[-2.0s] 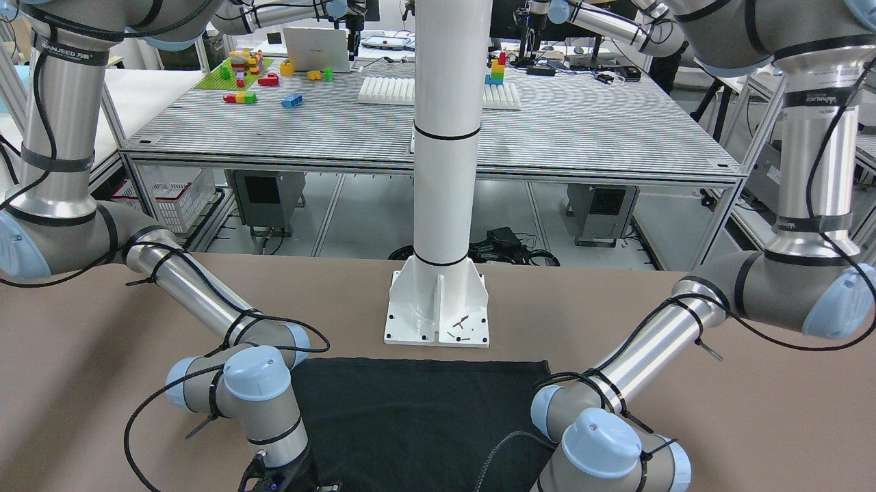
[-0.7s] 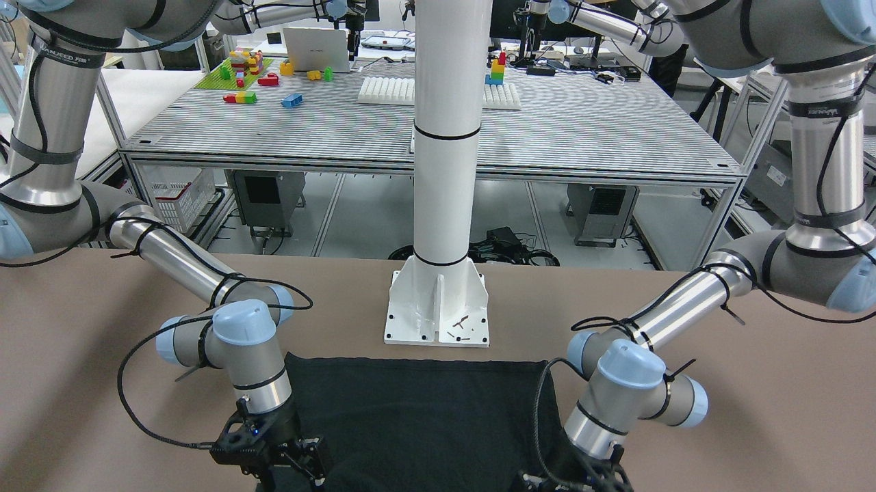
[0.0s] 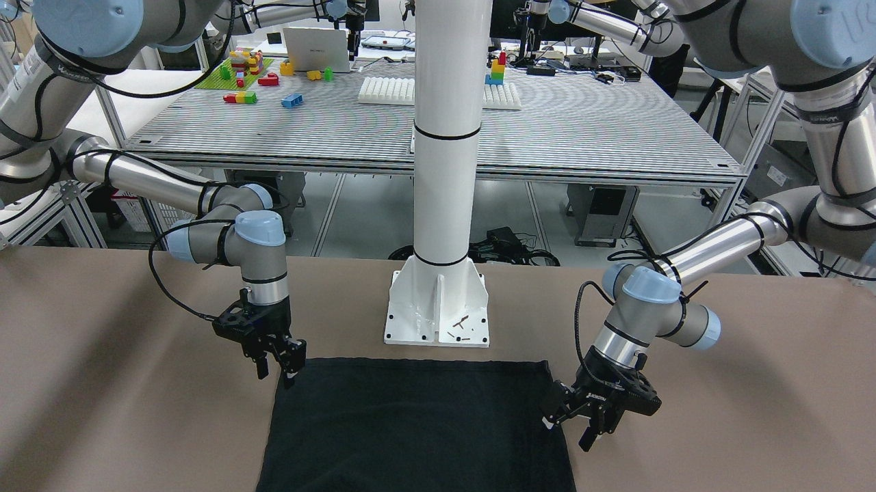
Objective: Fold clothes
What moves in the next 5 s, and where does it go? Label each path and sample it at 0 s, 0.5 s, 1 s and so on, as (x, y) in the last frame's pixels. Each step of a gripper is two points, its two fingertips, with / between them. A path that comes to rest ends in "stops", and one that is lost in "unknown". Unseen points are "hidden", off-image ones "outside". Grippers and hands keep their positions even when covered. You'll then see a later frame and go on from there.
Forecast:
left gripper: (261, 377)/(289, 387) (268, 361)/(289, 367) (275, 358)/(290, 362) (282, 357)/(291, 360) (288, 357)/(293, 358) (290, 353)/(295, 354) stops
right gripper: (546, 426)/(583, 450) (540, 416)/(577, 439) (540, 414)/(577, 438) (541, 415)/(578, 438) (542, 415)/(579, 439) (542, 395)/(573, 410) (542, 365)/(565, 368) (541, 362)/(561, 364) (540, 360)/(556, 361) stops

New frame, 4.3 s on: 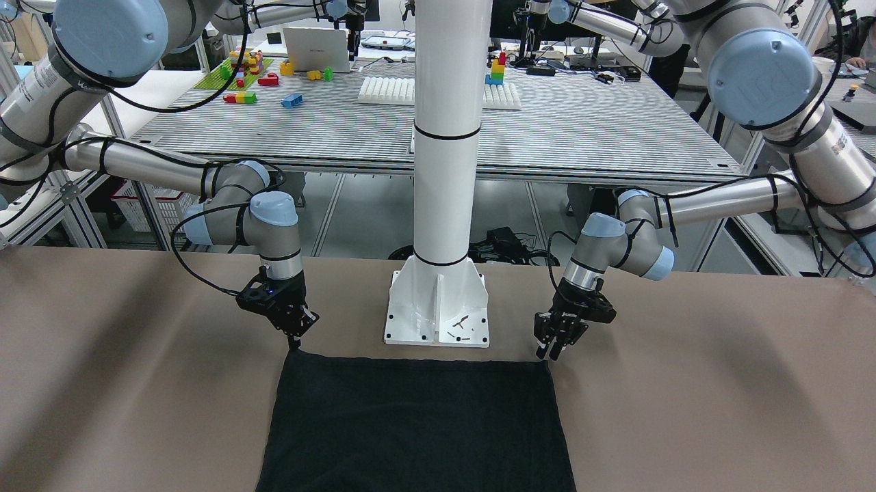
black shirt: (418, 428) (418, 427) (418, 427) (418, 429) (418, 433) (419, 440) (428, 461) (436, 483) hidden hidden hidden
left gripper: (293, 347)/(297, 348) (293, 347)/(297, 348) (293, 347)/(297, 348) (290, 363)/(295, 365) (286, 390)/(291, 391) (282, 411)/(287, 413) outside outside outside outside outside
right gripper: (539, 358)/(553, 359) (541, 359)/(551, 360) (543, 360)/(550, 361) (542, 372)/(548, 372) (541, 390)/(546, 391) (539, 405)/(545, 406) outside outside outside outside outside

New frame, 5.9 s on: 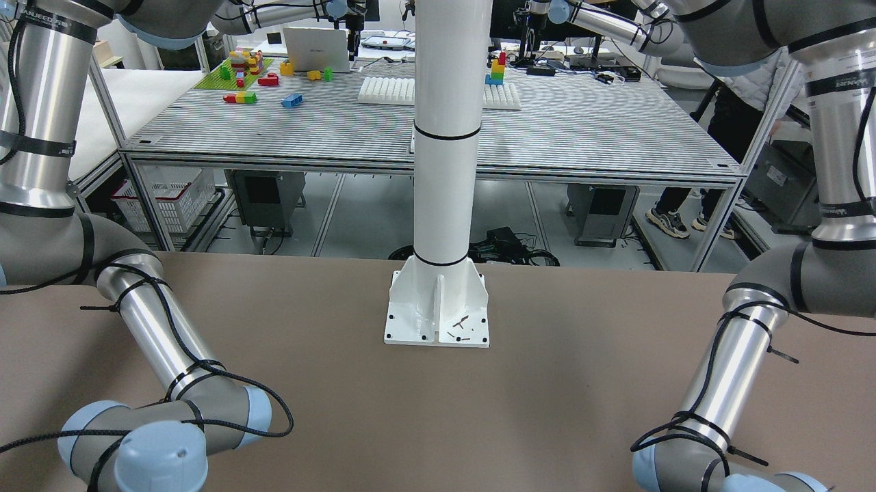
black shirt: hidden hidden hidden hidden hidden (333, 469) (361, 438) (374, 423) stops
left gripper: outside outside outside outside outside (294, 421)/(300, 418) (335, 347)/(339, 343) (358, 306)/(361, 302) (357, 300)/(368, 296) (329, 327)/(362, 329) (323, 336)/(359, 340)

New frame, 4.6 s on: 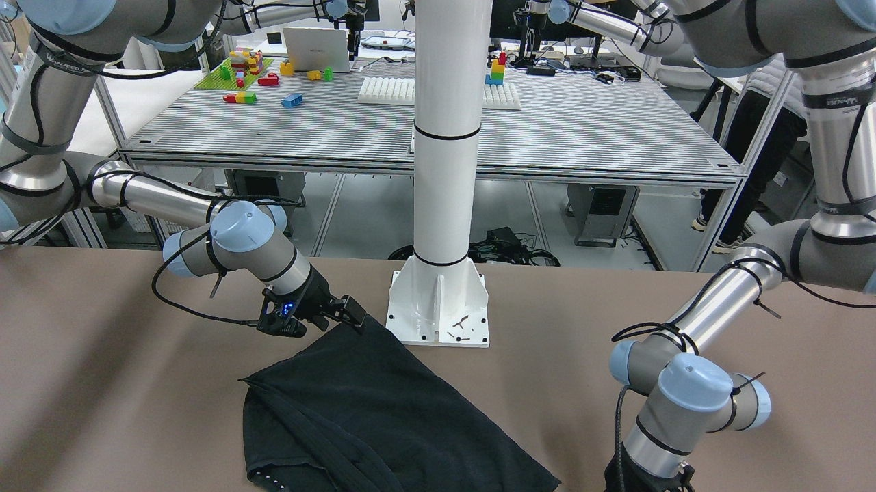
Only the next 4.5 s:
black shirt: (378, 420) (378, 420) (378, 420) (378, 420) (378, 420) (388, 424) (400, 428) (407, 433) (413, 438) (418, 443)
left gripper: (326, 329)/(361, 332) (323, 337)/(359, 341) (320, 345)/(357, 350) (316, 353)/(355, 358) (316, 354)/(355, 359) (316, 356)/(355, 362) (316, 359)/(355, 364) (321, 370)/(361, 372) (328, 383)/(369, 382) (334, 396)/(376, 392)

